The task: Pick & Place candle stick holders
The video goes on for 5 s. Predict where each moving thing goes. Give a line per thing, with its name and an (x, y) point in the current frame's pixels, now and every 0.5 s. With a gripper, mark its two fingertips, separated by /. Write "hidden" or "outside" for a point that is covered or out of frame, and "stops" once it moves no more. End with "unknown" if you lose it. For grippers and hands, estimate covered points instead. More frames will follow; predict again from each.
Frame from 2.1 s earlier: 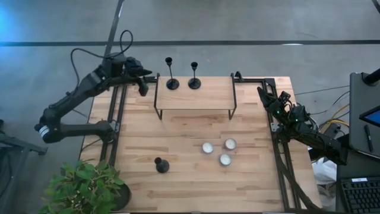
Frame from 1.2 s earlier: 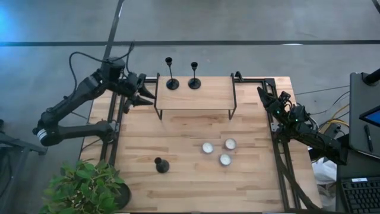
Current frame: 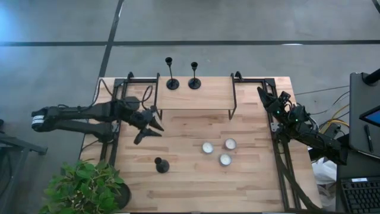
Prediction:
black candlestick holder: (161, 165) (161, 165) (161, 165) (161, 165) (161, 165) (161, 165) (162, 166) (164, 164) (166, 163) (171, 155) (178, 141)
robot's left gripper: (164, 130)/(162, 135) (161, 139)/(160, 144) (155, 151)/(153, 156) (158, 158)/(156, 162) (163, 162)/(160, 166) (164, 165)/(163, 166) (165, 164)/(164, 164) (165, 162)/(165, 163) (168, 161)/(168, 161) (173, 154)/(173, 154) (179, 137)/(179, 137)
robot's right gripper: (259, 89)/(257, 87) (259, 89)/(257, 87) (259, 89)/(257, 87) (259, 89)/(257, 87) (259, 89)/(257, 87) (259, 89)/(257, 87) (259, 89)/(257, 87) (259, 89)/(257, 87) (259, 89)/(257, 87) (266, 88)/(264, 83) (254, 90)/(258, 81)

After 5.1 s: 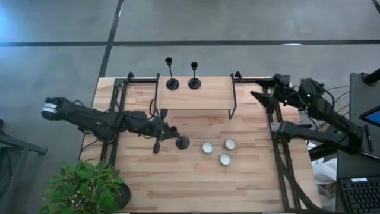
black candlestick holder: (180, 138) (182, 128) (182, 125) (185, 124) stops
robot's left gripper: (180, 133)/(180, 133) (182, 121)/(182, 121) (182, 120)/(182, 120) (186, 119)/(186, 119) (187, 121)/(187, 121) (188, 119)/(188, 119) stops
robot's right gripper: (249, 92)/(252, 81) (236, 123)/(239, 110) (236, 125)/(245, 113) (225, 124)/(236, 113) (217, 126)/(230, 113) (203, 129)/(213, 116) (189, 128)/(198, 115) (184, 126)/(188, 117) (184, 124)/(186, 119) (184, 122)/(185, 120) (185, 121)/(185, 121)

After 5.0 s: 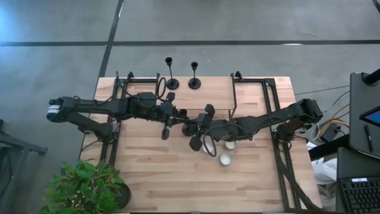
black candlestick holder: (187, 124) (188, 123) (200, 115) (209, 109) (212, 107) (214, 105) (216, 102) (220, 94) (220, 85) (220, 78) (217, 75)
robot's left gripper: (188, 117)/(188, 119) (189, 114)/(189, 118) (177, 107)/(176, 114) (158, 111)/(158, 118) (155, 123)/(155, 130) (154, 123)/(154, 130) (152, 120)/(153, 127) stops
robot's right gripper: (185, 121)/(185, 121) (185, 121)/(185, 121) (198, 112)/(198, 112) (209, 106)/(209, 105) (210, 105)/(210, 105) (212, 104)/(212, 103) (214, 99)/(214, 99) (219, 94)/(219, 94) (217, 83)/(217, 83) (220, 74)/(220, 74) (214, 74)/(214, 74)

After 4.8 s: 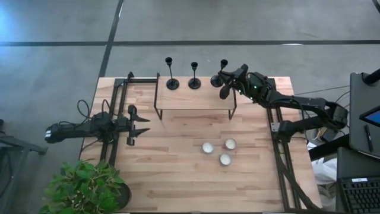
robot's right gripper: (218, 72)/(218, 72) (213, 73)/(213, 73) (215, 72)/(215, 72) (216, 73)/(216, 73) (216, 74)/(216, 74) (216, 74)/(216, 74) (215, 75)/(217, 73) (223, 75)/(227, 71) (229, 86)/(233, 82) (246, 104)/(246, 102) (239, 129)/(239, 129)

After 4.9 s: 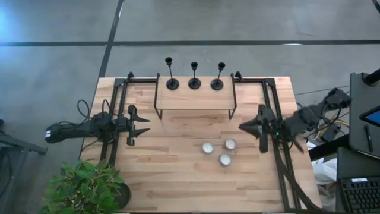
robot's right gripper: (239, 127)/(239, 126) (234, 132)/(234, 131) (228, 140)/(232, 132) (229, 143)/(236, 130) (227, 140)/(235, 129) (225, 141)/(235, 131) (226, 145)/(237, 139) (222, 146)/(232, 140) (225, 146)/(235, 139) (225, 150)/(234, 142) (224, 151)/(233, 143)

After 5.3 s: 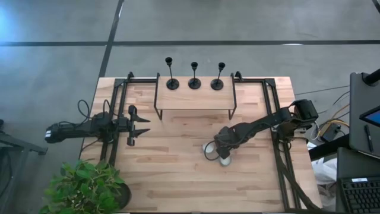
white tealight candle: hidden hidden hidden hidden hidden hidden hidden (207, 104) (199, 98) stops
robot's right gripper: (225, 151)/(234, 142) (226, 150)/(234, 143) (226, 150)/(234, 143) (226, 149)/(234, 142) (225, 139)/(232, 132) (219, 125)/(225, 118) (214, 114)/(221, 106) (203, 113)/(209, 104) (197, 108)/(201, 98) (195, 104)/(202, 95) (193, 103)/(202, 98)

